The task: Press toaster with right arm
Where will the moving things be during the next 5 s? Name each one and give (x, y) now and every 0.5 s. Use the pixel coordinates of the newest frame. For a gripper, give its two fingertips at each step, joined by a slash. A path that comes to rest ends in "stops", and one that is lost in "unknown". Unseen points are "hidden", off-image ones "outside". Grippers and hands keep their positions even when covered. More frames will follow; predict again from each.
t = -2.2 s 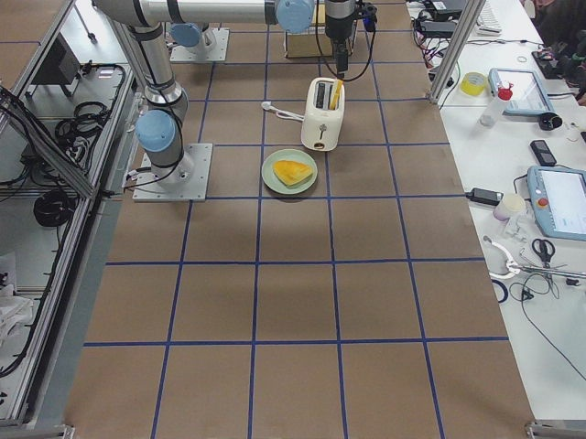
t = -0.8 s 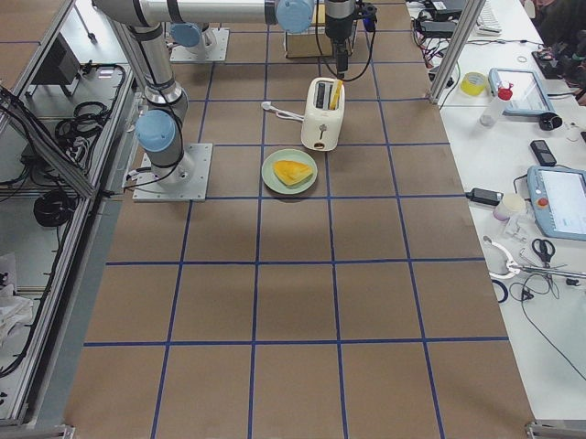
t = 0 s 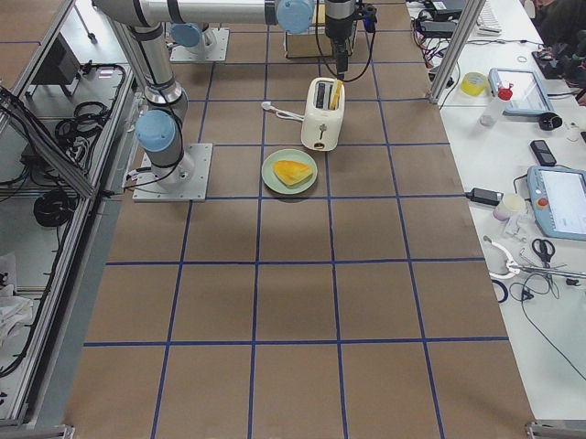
robot's right gripper: (336, 60)/(340, 79) (336, 60)/(340, 79) (336, 61)/(340, 80) (340, 75)/(347, 95) (334, 103)/(336, 112) (322, 120)/(322, 120) (319, 114)/(319, 114) (325, 127)/(325, 127) (328, 130)/(328, 130) (327, 126)/(326, 126) (322, 126)/(322, 126)

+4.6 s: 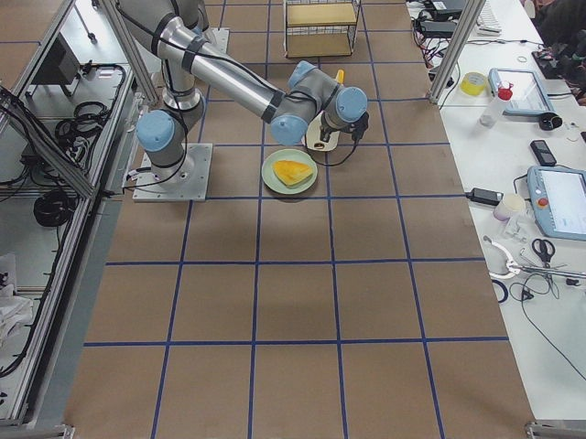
robot's right gripper: (324, 126)/(324, 126) (322, 125)/(322, 125) (324, 129)/(324, 129) (323, 133)/(323, 134) (322, 138)/(321, 138) (322, 140)/(322, 140) (330, 132)/(330, 133) (330, 115)/(329, 121) (338, 92)/(334, 112) (337, 69)/(334, 89) (334, 55)/(332, 74)

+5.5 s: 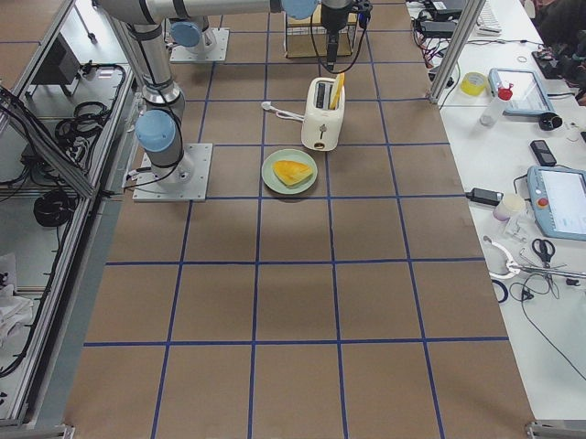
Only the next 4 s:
robot's right gripper: (331, 52)/(330, 70) (332, 55)/(333, 73) (332, 61)/(333, 80) (331, 64)/(331, 83) (333, 68)/(334, 86) (335, 65)/(337, 83) (329, 69)/(330, 87) (327, 64)/(328, 83) (327, 61)/(328, 80)

